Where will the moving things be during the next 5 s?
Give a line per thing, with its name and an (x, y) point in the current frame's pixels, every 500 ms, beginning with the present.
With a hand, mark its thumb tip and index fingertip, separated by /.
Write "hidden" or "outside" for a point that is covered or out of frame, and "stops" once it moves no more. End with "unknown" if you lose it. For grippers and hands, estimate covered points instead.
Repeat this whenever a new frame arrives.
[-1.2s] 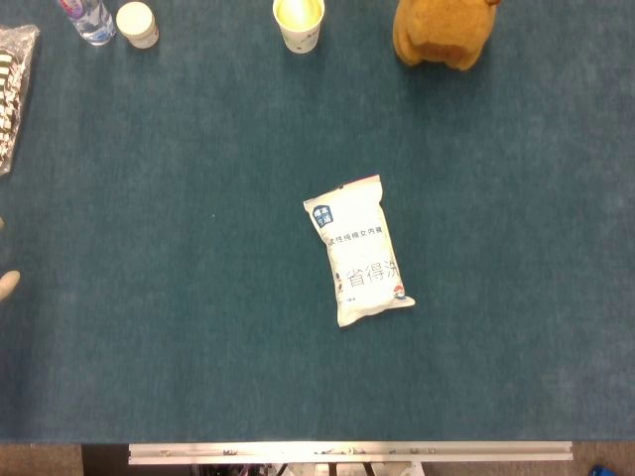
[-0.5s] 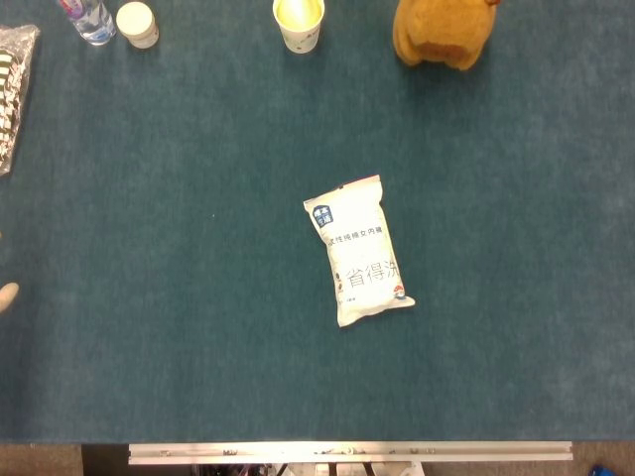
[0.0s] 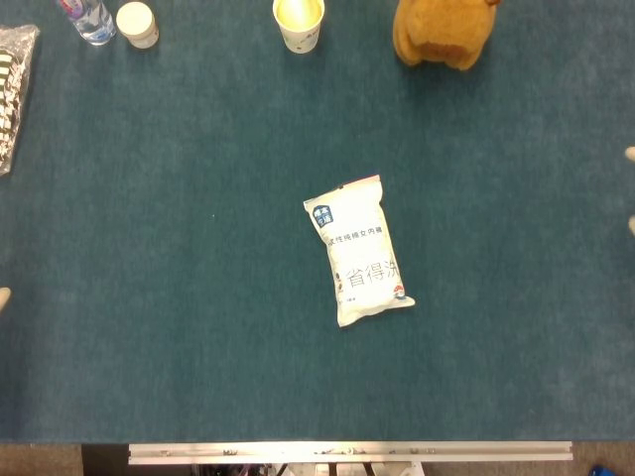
right robot hand: (632, 219)/(627, 153) (627, 209)/(592, 155) (573, 205)/(529, 178) (474, 221)/(428, 209) (435, 247)/(395, 245) (423, 257)/(387, 259) (418, 256)/(385, 258) (417, 252)/(384, 254) (421, 259)/(387, 262) (457, 212)/(414, 208) (572, 198)/(538, 189)

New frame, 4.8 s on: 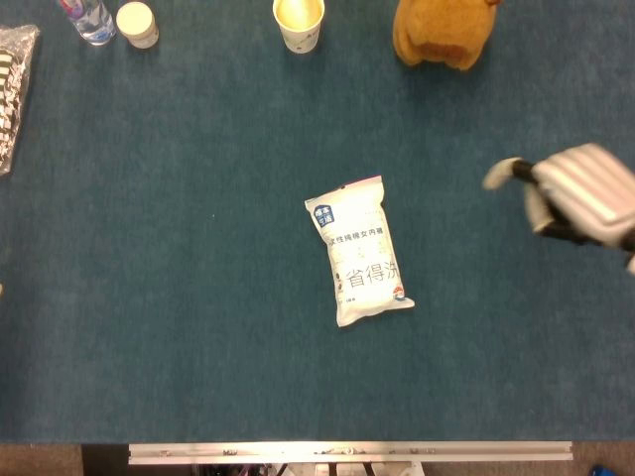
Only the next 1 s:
left robot hand: (0, 288)/(0, 236) (28, 275)/(12, 224) (41, 269)/(24, 218)
right robot hand: (530, 187)/(487, 185) (633, 213)/(615, 193) (633, 238)/(630, 218)

